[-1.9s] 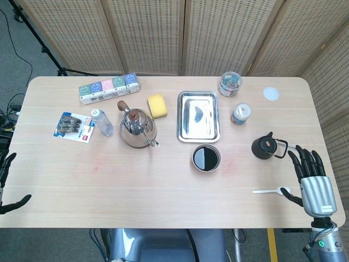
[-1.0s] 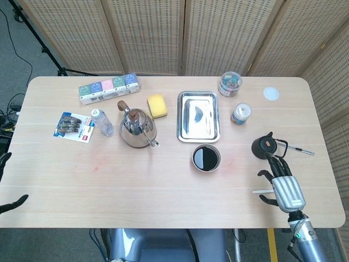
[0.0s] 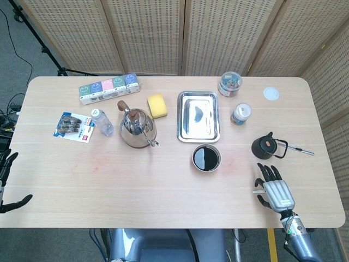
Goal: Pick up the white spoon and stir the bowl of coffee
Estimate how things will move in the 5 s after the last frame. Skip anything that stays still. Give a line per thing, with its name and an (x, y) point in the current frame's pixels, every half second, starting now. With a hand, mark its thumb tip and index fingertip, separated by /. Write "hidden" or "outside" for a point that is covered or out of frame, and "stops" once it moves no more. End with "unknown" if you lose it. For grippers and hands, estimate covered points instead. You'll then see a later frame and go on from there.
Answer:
white plastic spoon: (273, 191) (273, 191) (273, 191) (273, 191) (273, 191) (273, 191) (272, 190) (267, 185) (249, 169) (227, 163) (207, 159)
right robot hand: (258, 195)/(256, 186) (258, 196)/(256, 188) (259, 196)/(257, 188) (259, 195)/(257, 188) (259, 195)/(257, 189) (259, 195)/(257, 190) (259, 194)/(258, 191) (255, 189)/(254, 186) (239, 175)/(238, 171) (217, 168)/(216, 163) (196, 163)/(195, 159)

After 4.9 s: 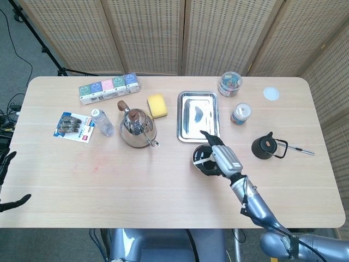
white plastic spoon: (208, 159) (201, 160) (200, 160) (199, 160) (201, 156) (205, 158) (203, 158) (205, 154) (206, 156) (207, 154) (210, 154)
right robot hand: (197, 164)/(197, 159) (191, 162)/(190, 158) (190, 163)/(189, 159) (190, 161)/(189, 157) (192, 157)/(191, 153) (197, 158)/(196, 154) (194, 159)/(194, 154) (197, 155)/(197, 150) (199, 157)/(199, 152) (202, 156)/(201, 150) (207, 156)/(206, 149)

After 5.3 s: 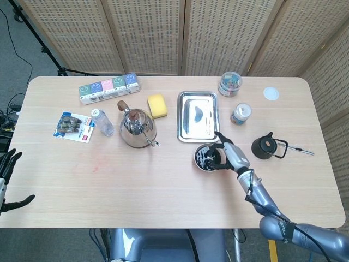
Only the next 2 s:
white plastic spoon: (211, 159) (204, 154) (214, 151) (212, 159) (210, 156)
right robot hand: (208, 162)/(207, 156) (200, 156)/(198, 150) (213, 152)/(212, 144) (212, 161)/(210, 154) (208, 161)/(210, 152)

